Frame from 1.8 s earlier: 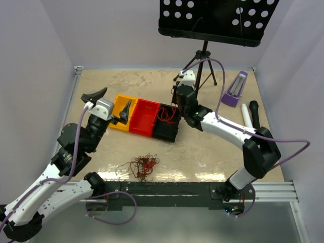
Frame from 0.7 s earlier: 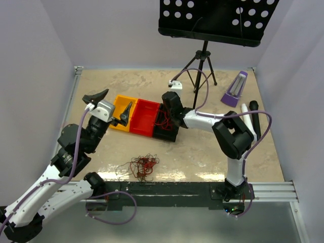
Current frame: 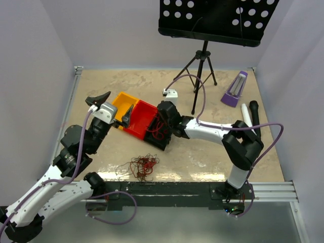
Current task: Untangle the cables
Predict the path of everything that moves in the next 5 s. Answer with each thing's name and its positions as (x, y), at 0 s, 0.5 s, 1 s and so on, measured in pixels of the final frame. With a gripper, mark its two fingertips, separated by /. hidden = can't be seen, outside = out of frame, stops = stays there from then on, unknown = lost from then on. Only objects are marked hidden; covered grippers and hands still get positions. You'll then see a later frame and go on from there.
yellow bin: (123, 110) (123, 110) (127, 114) (127, 116) stops
red bin: (141, 119) (141, 119) (148, 120) (149, 121) (149, 121) (150, 119) stops
black bin: (160, 131) (161, 130) (171, 126) (172, 126) (172, 125) (174, 122) (175, 118) stops
red cable: (158, 129) (156, 132) (168, 128) (171, 126) (170, 124) (172, 121) (174, 118) stops
robot's left gripper: (111, 92)/(133, 104) (110, 92)/(132, 104) (110, 92)/(132, 104) (111, 93)/(132, 105) (121, 99)/(137, 110) (119, 108)/(133, 118) (115, 112)/(129, 122) (120, 111)/(133, 123) (121, 115)/(133, 128) stops
robot's right gripper: (162, 112)/(162, 112) (164, 121)/(164, 121) (170, 119)/(176, 117) (168, 106)/(176, 106) (162, 132)/(170, 130) (166, 138)/(172, 137) (160, 138)/(167, 136) (148, 159)/(154, 154) (140, 161)/(146, 157) (137, 159)/(141, 156) (139, 158)/(140, 157)

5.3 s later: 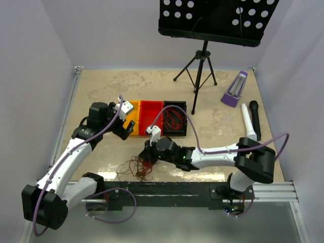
red and black cable tangle: (140, 166) (140, 146) (140, 145) (137, 149) (136, 146) (138, 139) (142, 135) (141, 132) (139, 131) (136, 133) (135, 134)
thin brown cable: (142, 171) (142, 172) (137, 177) stops
robot's left gripper: (120, 118)/(133, 130) (125, 114)/(135, 133) (131, 119)/(138, 140) (138, 124)/(143, 141) (142, 131)/(143, 138) (143, 132)/(144, 137) (145, 129)/(145, 133) (145, 126)/(146, 129) (142, 129)/(143, 132) stops
robot's right gripper: (140, 154)/(140, 154) (138, 127)/(138, 127) (140, 130)/(140, 130) (137, 133)/(137, 133) (140, 126)/(140, 126) (149, 121)/(149, 121) (172, 108)/(172, 108) (202, 98)/(202, 98) (185, 106)/(196, 101) (143, 134)/(153, 124) (142, 143)/(149, 136)

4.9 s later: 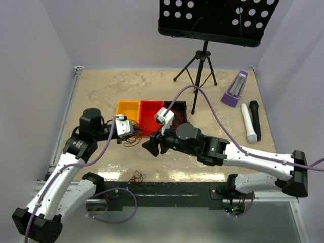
red and black cable tangle: (136, 133) (135, 136) (136, 137) (137, 139) (139, 140) (146, 140) (149, 139) (150, 140) (148, 139) (140, 141) (139, 145)
robot's left gripper: (140, 129)/(141, 132) (141, 131)/(141, 134) (141, 132)/(141, 135) (141, 132)/(141, 135) (141, 131)/(141, 135) (139, 124)/(141, 142) (141, 132)/(141, 137) (140, 133)/(140, 133) (138, 130)/(138, 131) (132, 129)/(133, 138) (129, 121)/(134, 134)
robot's right gripper: (142, 144)/(150, 136) (144, 138)/(145, 137) (147, 134)/(149, 132) (144, 141)/(151, 134) (143, 140)/(143, 140) (151, 134)/(151, 134) (150, 137)/(150, 137) (157, 135)/(157, 135) (176, 124)/(176, 124) (186, 116)/(186, 116) (148, 172)/(152, 165)

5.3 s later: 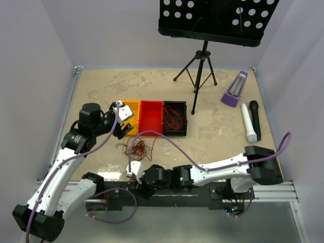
thin brown cable: (137, 177) hidden hidden hidden (141, 103) (145, 110) (149, 119) stops
robot's left gripper: (125, 114)/(133, 127) (118, 111)/(128, 121) (118, 110)/(128, 120) (117, 106)/(128, 118) (116, 96)/(128, 109) (110, 96)/(123, 107) (112, 101)/(125, 113) (101, 100)/(115, 109) (101, 108)/(112, 117) (115, 130)/(121, 143) (131, 130)/(133, 146)
robot's right gripper: (135, 193)/(138, 183) (130, 185)/(132, 179) (134, 182)/(137, 175) (137, 180)/(137, 180) (131, 135)/(131, 135) (147, 108)/(147, 108) (144, 108)/(154, 102) (123, 120)/(131, 112) (128, 145)/(135, 138) (141, 161)/(145, 158) (145, 163)/(148, 161)

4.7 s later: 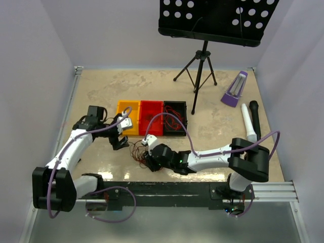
red and black cable tangle: (142, 153) (142, 154) (142, 154) (142, 154) (144, 154) (144, 151) (140, 142) (136, 137) (140, 147) (137, 144) (140, 137)
robot's left gripper: (125, 130)/(129, 145) (133, 132)/(135, 146) (134, 130)/(136, 145) (132, 128)/(134, 145) (135, 135)/(136, 141) (136, 135)/(136, 135) (137, 127)/(137, 127) (136, 124)/(136, 124) (135, 125)/(135, 125) (135, 124)/(135, 124) (135, 119)/(135, 129)
robot's right gripper: (146, 163)/(149, 160) (145, 163)/(148, 161) (146, 164)/(149, 162) (147, 165)/(149, 163) (148, 165)/(150, 163) (147, 163)/(149, 161) (145, 162)/(151, 157) (137, 129)/(147, 123) (138, 135)/(146, 128) (138, 130)/(142, 127) (140, 125)/(140, 125)

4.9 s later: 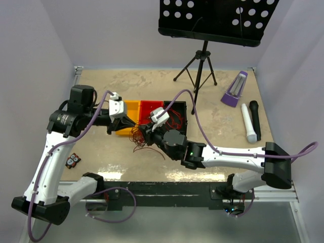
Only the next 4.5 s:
red and black cable tangle: (139, 137) (141, 137) (139, 140) (141, 139) (154, 127) (147, 133) (145, 133) (144, 135) (145, 134) (149, 131)
robot's left gripper: (135, 123)/(135, 125) (133, 118)/(136, 136) (138, 119)/(140, 133) (139, 127)/(139, 128) (135, 122)/(136, 130) (141, 119)/(143, 131) (143, 119)/(144, 127) (143, 123)/(143, 123) (139, 127)/(139, 127) (135, 135)/(135, 135)
robot's right gripper: (139, 126)/(140, 125) (143, 123)/(143, 123) (140, 125)/(140, 125) (141, 126)/(141, 126) (155, 115)/(155, 115) (149, 119)/(149, 119) (145, 121)/(145, 121) (144, 121)/(144, 121) (151, 117)/(151, 117) (160, 110)/(160, 110)

